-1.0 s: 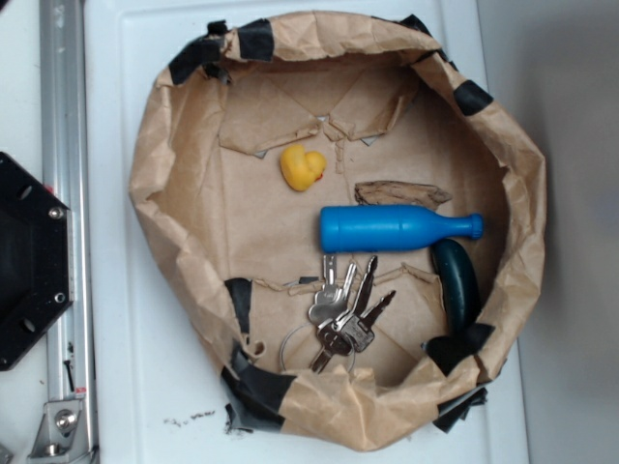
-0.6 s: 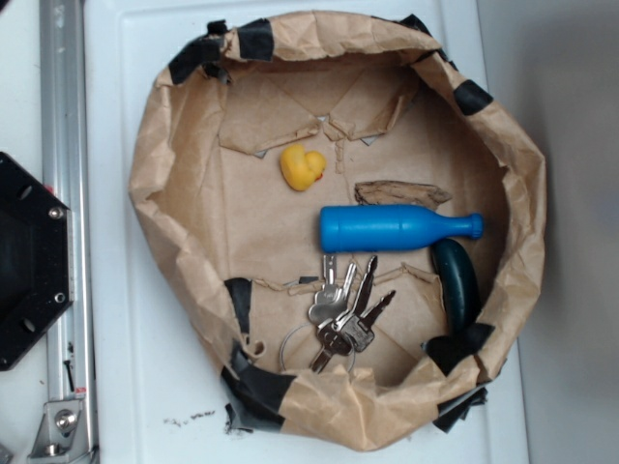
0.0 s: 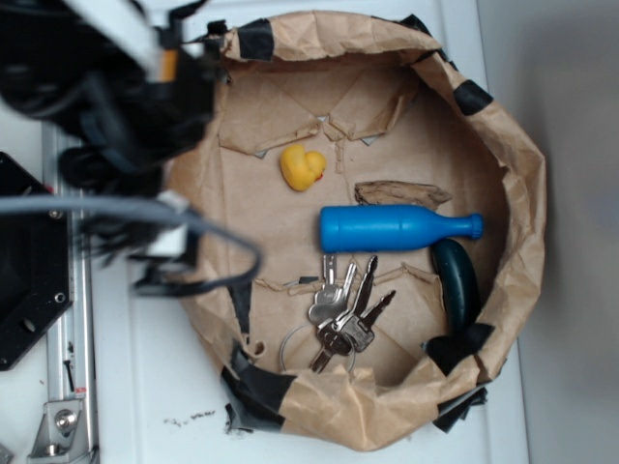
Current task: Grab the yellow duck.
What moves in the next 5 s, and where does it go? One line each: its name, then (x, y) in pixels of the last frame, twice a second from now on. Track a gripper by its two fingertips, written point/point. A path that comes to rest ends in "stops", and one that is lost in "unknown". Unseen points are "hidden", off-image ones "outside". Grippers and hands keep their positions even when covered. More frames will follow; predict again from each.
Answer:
yellow rubber duck: (303, 167) (303, 167) hidden hidden (304, 188) (309, 165) (317, 155) (325, 164) (341, 177) stops
robot's right gripper: (199, 81)/(194, 191) (275, 91)/(275, 183) (294, 119)/(291, 204) (292, 143)/(287, 226) (300, 119)/(296, 196) (286, 77)/(282, 153) (287, 88)/(286, 139) (297, 119)/(292, 173) (322, 121)/(310, 197) (323, 131)/(316, 176) (316, 101)/(314, 130)

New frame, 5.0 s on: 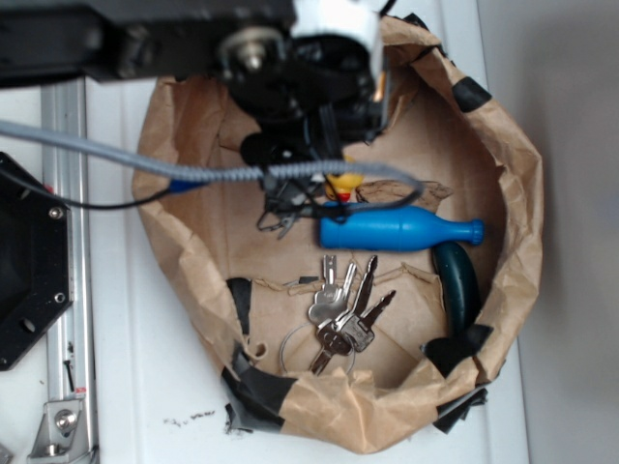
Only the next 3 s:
yellow rubber duck: (342, 176) (342, 176) (342, 176) hidden hidden hidden (309, 155)
robot's right gripper: (316, 101)/(314, 130) (340, 93)/(338, 125) (326, 79)/(309, 149) (355, 116)/(316, 190) (371, 151)/(322, 216) (362, 144)/(329, 198) (343, 94)/(323, 155)

